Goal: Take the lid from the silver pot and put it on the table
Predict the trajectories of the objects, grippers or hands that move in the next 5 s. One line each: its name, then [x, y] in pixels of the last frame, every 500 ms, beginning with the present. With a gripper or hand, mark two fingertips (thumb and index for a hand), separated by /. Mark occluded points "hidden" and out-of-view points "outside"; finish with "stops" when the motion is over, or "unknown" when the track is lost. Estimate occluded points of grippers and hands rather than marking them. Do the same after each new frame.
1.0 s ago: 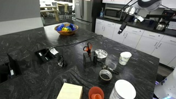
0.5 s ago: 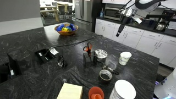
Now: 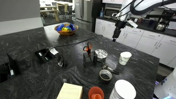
silver pot lid: [101, 54] [101, 54] [101, 54] [101, 54] [101, 54] [101, 53] [100, 53] [100, 51] [104, 45] [109, 43] [112, 49]
passerby's hand: outside outside [158, 33]/[158, 35] outside [75, 6]/[75, 6] [70, 4]/[69, 4] outside outside outside outside outside
gripper: [113, 38]/[114, 41] [112, 40]/[113, 44] [104, 47]/[104, 52] [103, 47]/[102, 52] [103, 49]/[101, 55] [102, 52]/[101, 55] [102, 53]/[102, 53] [102, 52]/[102, 52] [105, 43]/[105, 44] [112, 43]/[112, 43] [115, 49]/[115, 49]

